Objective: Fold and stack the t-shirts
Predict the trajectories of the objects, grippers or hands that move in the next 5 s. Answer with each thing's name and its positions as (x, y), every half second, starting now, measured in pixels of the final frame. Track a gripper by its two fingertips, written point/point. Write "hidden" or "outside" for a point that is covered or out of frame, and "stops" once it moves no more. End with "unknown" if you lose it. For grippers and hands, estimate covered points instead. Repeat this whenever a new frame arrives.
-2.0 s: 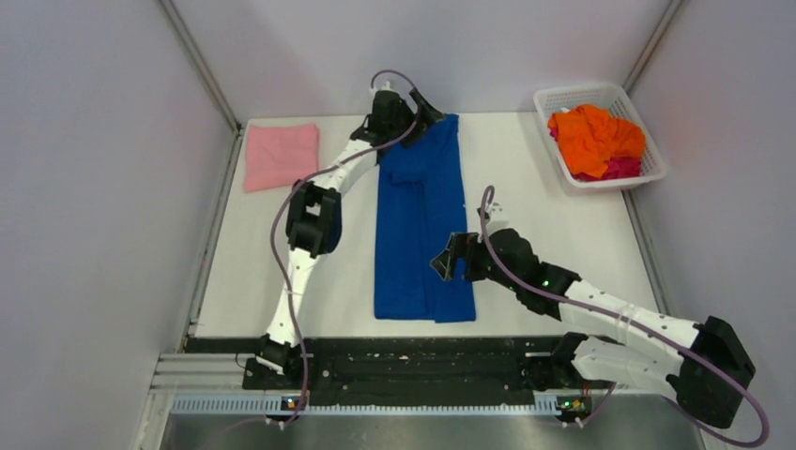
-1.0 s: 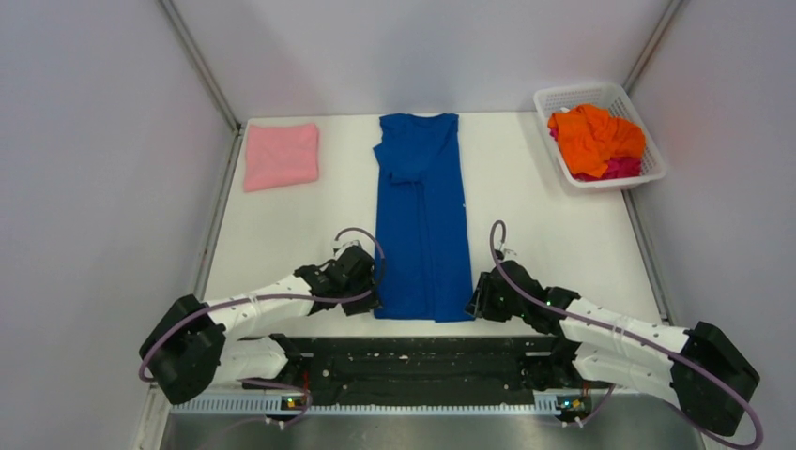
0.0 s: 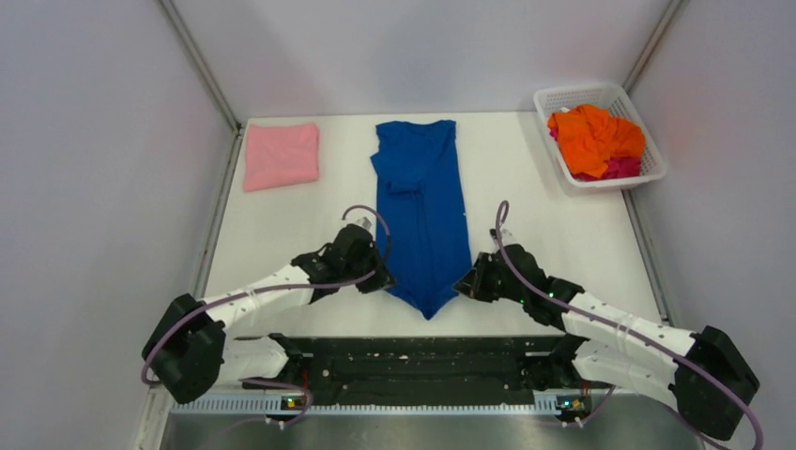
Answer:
blue t-shirt: (422, 216) (421, 199) (417, 188) (417, 188) (417, 188) (418, 189) (415, 199) (410, 225) (409, 217) (408, 207) (408, 204)
robot's left gripper: (396, 282)/(396, 282) (388, 222)/(388, 222) (383, 195)/(383, 195) (370, 191)/(396, 176) (358, 246)/(379, 233) (377, 243)/(377, 243) (377, 262)/(377, 262) (360, 258)/(360, 258) (350, 214)/(350, 214) (357, 172)/(357, 172) (362, 171)/(383, 157)
robot's right gripper: (455, 284)/(455, 284) (461, 219)/(461, 219) (455, 196)/(456, 196) (445, 189)/(470, 199) (447, 223)/(473, 232) (448, 241)/(465, 247) (458, 259)/(458, 259) (451, 255)/(452, 255) (452, 211)/(452, 212) (453, 184)/(453, 185) (453, 173)/(466, 183)

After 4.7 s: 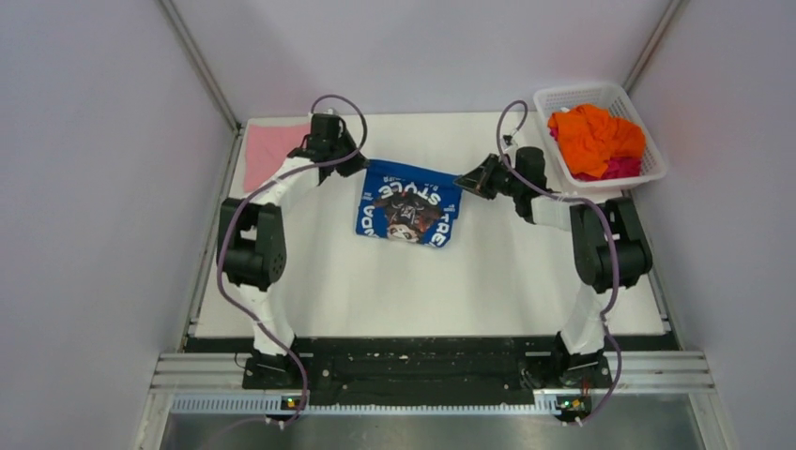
blue t-shirt: (408, 204) (409, 205) (410, 206) (410, 223) (410, 254) (410, 254) (410, 254) (387, 229) (354, 196) (321, 164) (302, 152)
robot's left gripper: (367, 164)/(367, 164) (359, 167)/(383, 151) (378, 205)/(401, 189) (377, 243)/(399, 228) (360, 272)/(390, 258) (335, 258)/(366, 242) (360, 259)/(383, 246) (391, 244)/(396, 242) (358, 213)/(358, 213) (307, 145)/(307, 145) (291, 108)/(291, 108)
robot's right gripper: (456, 182)/(456, 182) (457, 166)/(476, 179) (411, 213)/(429, 219) (426, 246)/(444, 253) (441, 259)/(467, 262) (461, 242)/(490, 247) (469, 246)/(501, 250) (475, 245)/(508, 249) (490, 243)/(524, 249) (493, 244)/(528, 251) (495, 245)/(531, 252)

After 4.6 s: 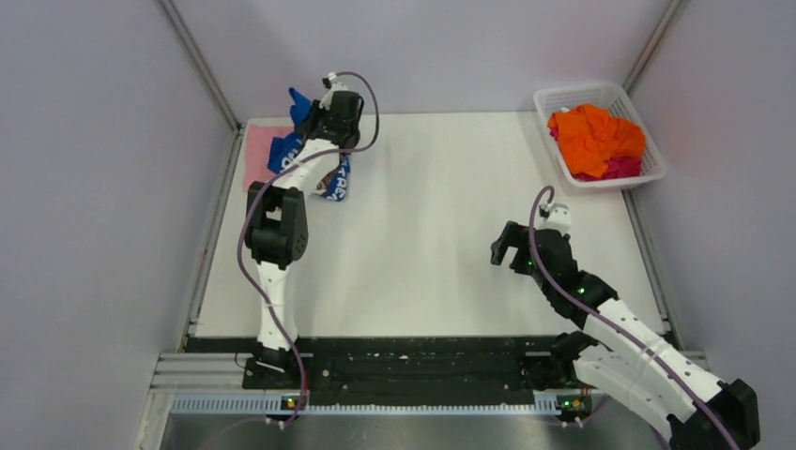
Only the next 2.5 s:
blue t-shirt: (312, 153) (299, 152) (285, 150) (276, 149) stops
robot's left gripper: (298, 131)/(298, 131) (289, 101)/(289, 101) (264, 110)/(265, 110) (238, 124)/(268, 124) (273, 161)/(305, 145) (314, 258)/(343, 247)

